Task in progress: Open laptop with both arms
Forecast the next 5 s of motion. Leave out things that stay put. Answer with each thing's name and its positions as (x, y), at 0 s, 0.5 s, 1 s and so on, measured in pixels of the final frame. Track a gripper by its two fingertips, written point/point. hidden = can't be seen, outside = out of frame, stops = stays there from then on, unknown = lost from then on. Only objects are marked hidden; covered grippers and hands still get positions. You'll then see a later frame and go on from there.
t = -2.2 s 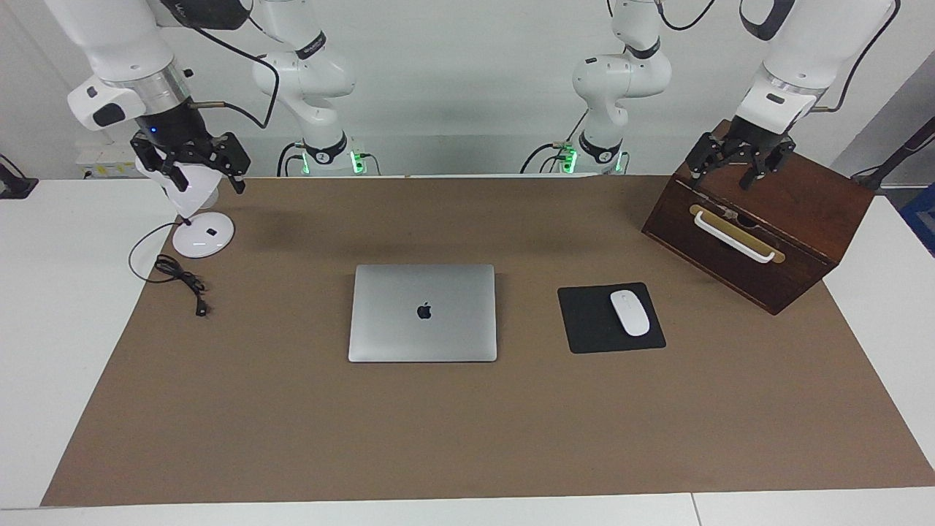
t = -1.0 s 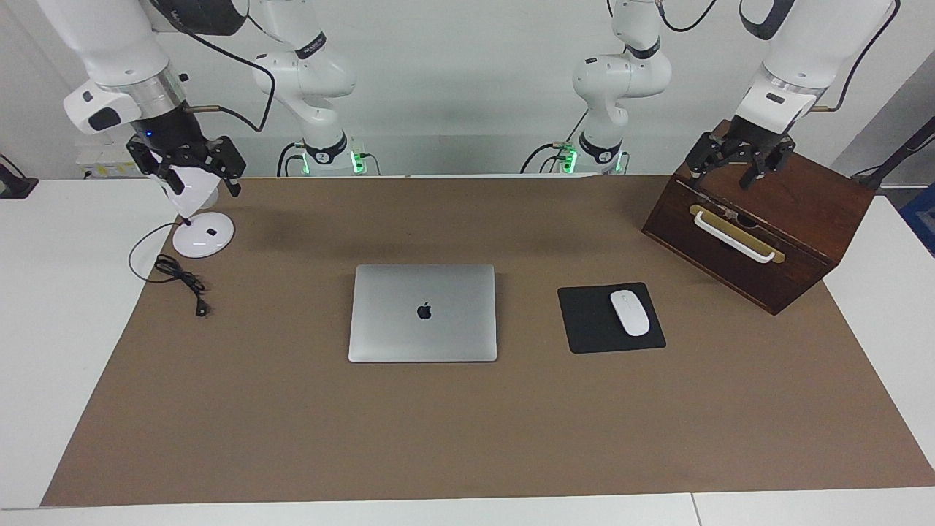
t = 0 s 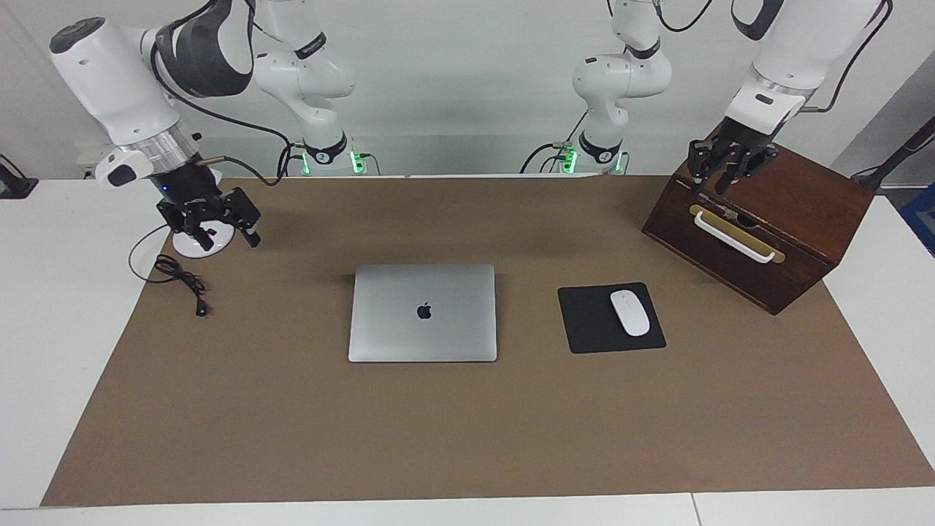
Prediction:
robot's left gripper: (695, 190)/(720, 189) (702, 192)/(702, 192) (639, 211)/(640, 211) (595, 214)/(596, 214) (553, 222)/(553, 222) (529, 236)/(529, 237) (506, 251)/(506, 251) (497, 258)/(497, 258) (495, 266)/(495, 266) (491, 275)/(491, 275) (487, 282)/(487, 282)
robot's right gripper: (212, 247)/(255, 244) (255, 249)/(285, 250) (283, 242)/(294, 249) (325, 241)/(332, 248) (348, 242)/(354, 249) (355, 243)/(361, 251) (372, 251)/(377, 260) (375, 254)/(380, 264) (394, 252)/(401, 263) (395, 256)/(402, 269) (397, 259)/(405, 271)

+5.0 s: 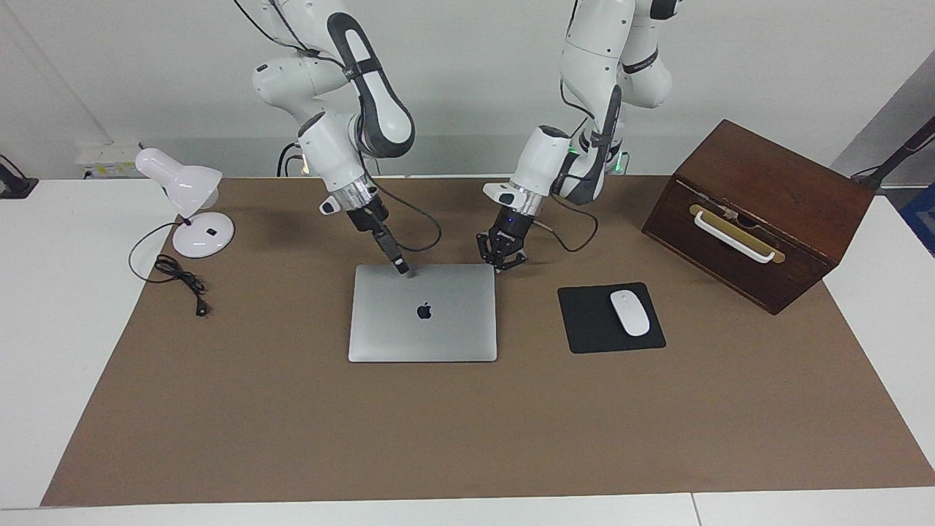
robot's right gripper: (397, 259)/(405, 271) (397, 259)/(405, 271) (396, 259)/(405, 271) (396, 259)/(405, 271) (396, 259)/(405, 271) (397, 260)/(406, 272) (398, 266)/(407, 277) (402, 271)/(412, 282) (403, 282)/(413, 292) (410, 290)/(421, 297) (405, 312)/(416, 317)

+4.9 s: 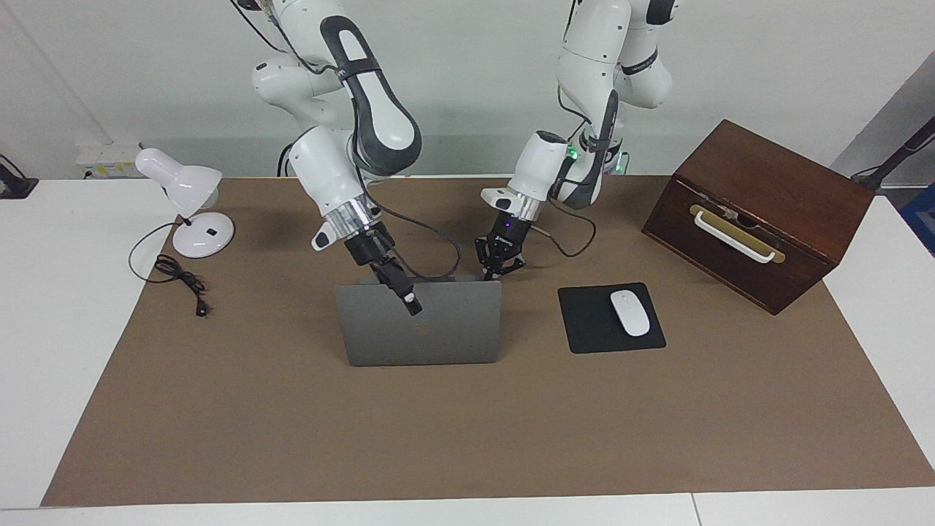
robot's left gripper: (485, 286)/(485, 286) (485, 286)/(485, 286) (485, 286)/(485, 286) (485, 286)/(485, 286) (485, 286)/(485, 286) (488, 288)/(489, 288) (494, 284)/(494, 284) (514, 274)/(514, 274) (531, 262)/(540, 265) (560, 241)/(601, 254) (628, 221)/(670, 227)
robot's right gripper: (405, 307)/(416, 313) (410, 323)/(420, 328) (407, 335)/(416, 338) (410, 345)/(419, 349) (451, 309)/(467, 299) (394, 327)/(432, 311) (312, 322)/(355, 310) (225, 295)/(275, 285) (189, 258)/(246, 254) (195, 241)/(249, 240) (205, 231)/(257, 231)

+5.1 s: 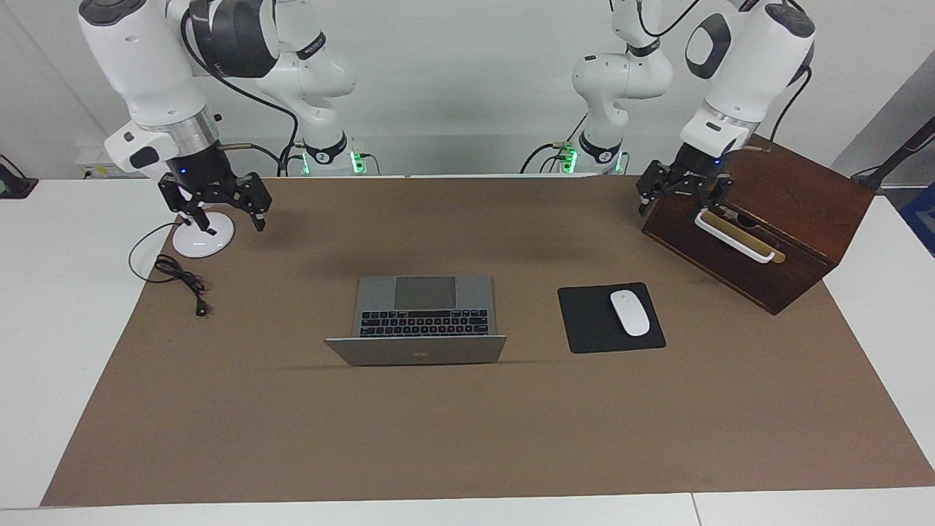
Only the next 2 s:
robot's left gripper: (644, 214)/(687, 219) (685, 181)/(731, 182) (697, 150)/(745, 150) (714, 152)/(760, 150) (716, 157)/(761, 153)
robot's right gripper: (207, 228)/(259, 228) (196, 207)/(250, 208) (181, 179)/(238, 180) (181, 175)/(237, 176) (178, 167)/(233, 169)

